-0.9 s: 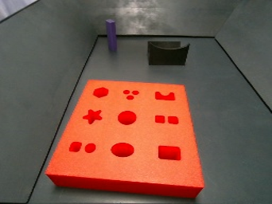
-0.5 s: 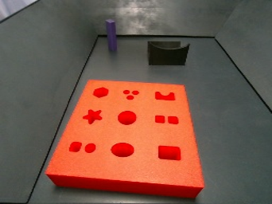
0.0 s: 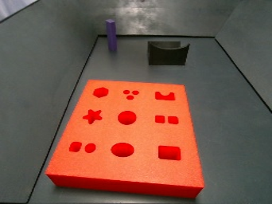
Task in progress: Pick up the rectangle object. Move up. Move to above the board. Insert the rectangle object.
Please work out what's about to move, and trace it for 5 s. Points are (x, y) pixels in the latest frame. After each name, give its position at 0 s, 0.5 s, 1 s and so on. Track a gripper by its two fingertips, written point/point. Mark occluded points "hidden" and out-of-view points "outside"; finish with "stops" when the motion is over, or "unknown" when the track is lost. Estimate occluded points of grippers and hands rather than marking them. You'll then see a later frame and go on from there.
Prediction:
purple rectangular block: (111, 36) (111, 36) (111, 36) (111, 36) (111, 35) (110, 34) (111, 34) (111, 29) (105, 18) (94, 6) (89, 0)
gripper: (142, 1)/outside (131, 7)/(109, 2) (119, 19)/(102, 13) (118, 29)/(103, 22) (119, 37)/(105, 29) (114, 34)/(108, 31) (116, 35)/(109, 32) (116, 29)/(109, 26) (111, 17)/(105, 14) (96, 2)/(89, 0) outside

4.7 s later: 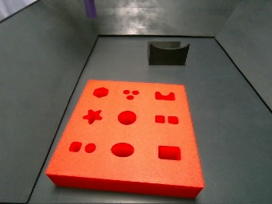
purple rectangular block: (89, 0) (89, 0) (95, 0) (112, 0) (130, 4) (148, 16) (168, 62) (177, 98) (182, 117) (184, 129) (176, 130)
gripper: outside outside outside outside outside outside (182, 60)/(157, 61) (190, 102)/(165, 103) (198, 117)/(172, 118) (198, 131)/(170, 132) (188, 130)/(161, 131)

